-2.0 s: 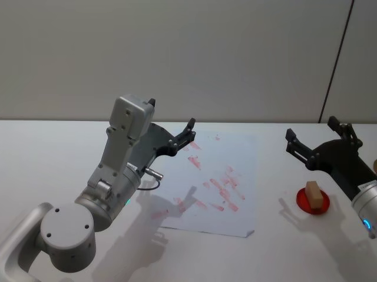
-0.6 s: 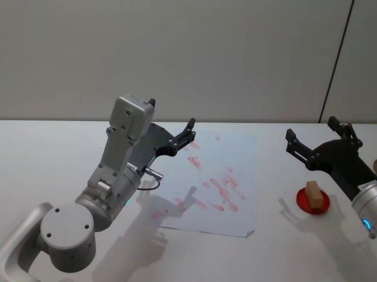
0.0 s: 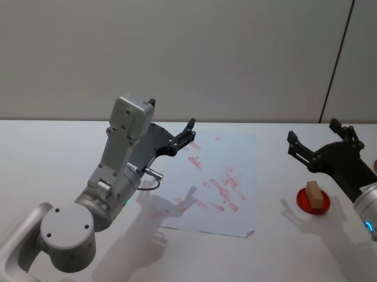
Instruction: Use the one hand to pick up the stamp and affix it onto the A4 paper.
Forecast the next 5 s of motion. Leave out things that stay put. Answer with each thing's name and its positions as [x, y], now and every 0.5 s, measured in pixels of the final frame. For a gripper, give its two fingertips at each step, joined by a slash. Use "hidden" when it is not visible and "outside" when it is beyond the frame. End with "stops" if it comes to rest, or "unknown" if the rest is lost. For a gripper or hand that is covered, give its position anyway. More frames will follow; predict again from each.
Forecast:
wooden block stamp: [314, 195] [314, 195] [314, 195] [314, 195] [314, 195] [314, 195] [314, 194] [314, 189] [314, 185] [301, 165] [264, 155]
robot's right gripper: [290, 138]/[329, 126] [309, 157]/[349, 146] [307, 174]/[346, 165] [303, 191]/[341, 182] [297, 196]/[333, 187] [296, 199]/[331, 191] [304, 199]/[322, 194] [309, 198]/[318, 196] [310, 196]/[318, 194] [293, 169]/[302, 167] [257, 160]/[265, 157]

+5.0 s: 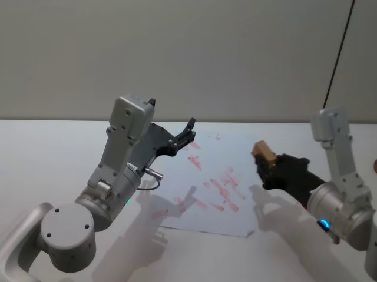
wooden block stamp: [264, 155] [224, 176] [209, 201] [210, 210] [211, 211] [207, 194] [223, 155] [271, 139] [314, 145] [327, 162] [327, 170]
robot's right gripper: [257, 160]/[265, 157] [217, 183]/[224, 178] [201, 215]/[208, 209] [205, 221]/[211, 216] [207, 220]/[213, 215] [200, 204]/[207, 199] [212, 160]/[220, 156] [264, 143]/[272, 140] [309, 150]/[318, 148] [319, 167]/[328, 165] [324, 180]/[333, 178]

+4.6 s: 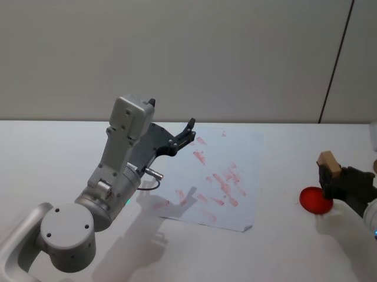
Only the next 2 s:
wooden block stamp: [329, 165] [327, 171] [325, 177] [324, 186] [323, 193]
robot's right gripper: [321, 170]/[329, 169] [323, 181]/[332, 178] [317, 182]/[325, 180] [318, 187]/[326, 185] [312, 190]/[330, 186]

